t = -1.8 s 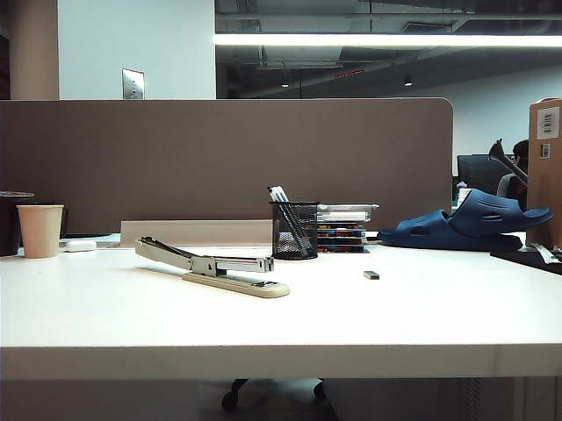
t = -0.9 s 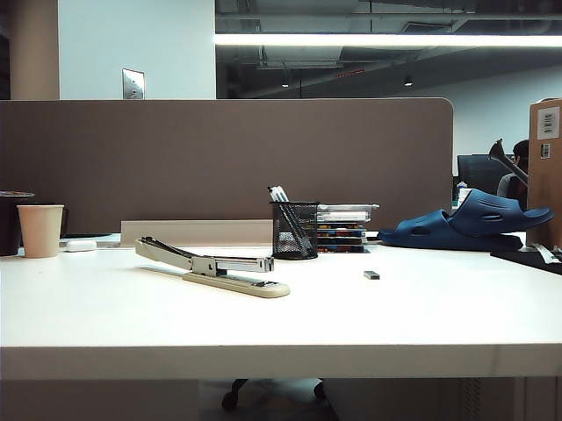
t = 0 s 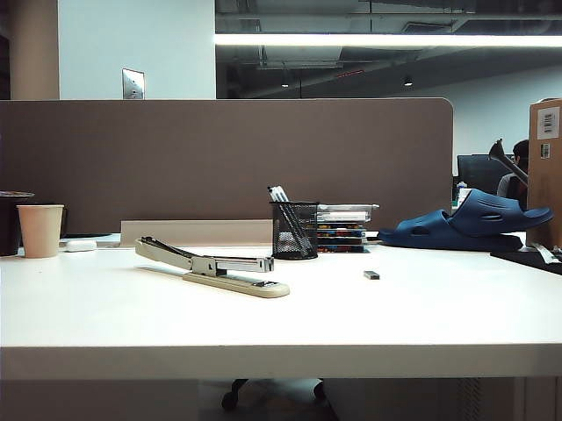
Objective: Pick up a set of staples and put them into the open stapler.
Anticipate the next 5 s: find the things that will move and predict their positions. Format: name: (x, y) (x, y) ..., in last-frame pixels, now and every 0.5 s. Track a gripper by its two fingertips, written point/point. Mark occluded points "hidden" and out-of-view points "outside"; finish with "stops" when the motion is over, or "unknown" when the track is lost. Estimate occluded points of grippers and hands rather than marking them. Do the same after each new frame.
metal staple strip: (371, 275) (371, 275) (371, 275) (371, 275) (371, 275) (366, 275) (361, 275) (344, 273) (303, 251) (265, 228) (247, 240)
robot's left gripper: (8, 147)/(8, 147) (8, 173)/(8, 173) (8, 176)/(8, 176) (8, 181)/(8, 181) stops
robot's right gripper: outside (507, 26)/(509, 26) (381, 144)/(396, 147) (352, 238)/(390, 240) (348, 277)/(386, 278) (343, 282)/(373, 281) (356, 283)/(364, 283) (344, 280)/(348, 281) (314, 261)/(317, 262) (264, 232)/(267, 234) (242, 237)/(245, 239)

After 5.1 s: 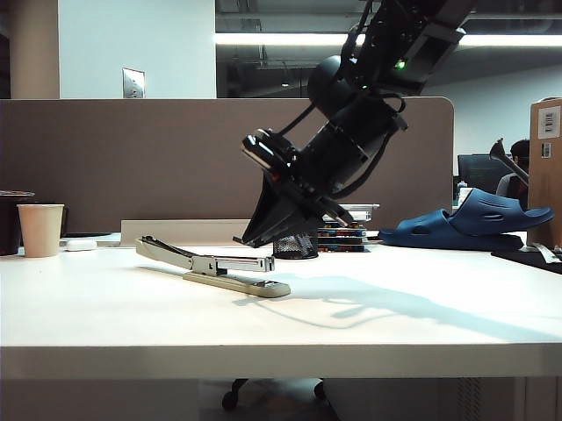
metal staple strip: (243, 242) (250, 251) (254, 254) (254, 254) (257, 251) (260, 245) (257, 246) (260, 252) (258, 256) stops
robot's right gripper: (243, 243)/(247, 245) (249, 256)/(252, 258) (252, 259)/(255, 261) (250, 258)/(258, 262) (254, 256)/(259, 258) (256, 247)/(264, 250) (255, 249)/(259, 251) (258, 255)/(262, 256) (259, 260)/(260, 261) (255, 244)/(256, 244) (274, 174)/(275, 174)

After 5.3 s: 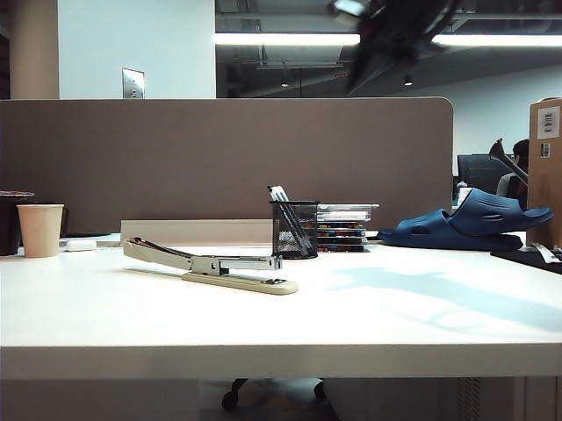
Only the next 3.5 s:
robot's right gripper: (339, 88)/(340, 88) outside outside outside outside outside outside outside

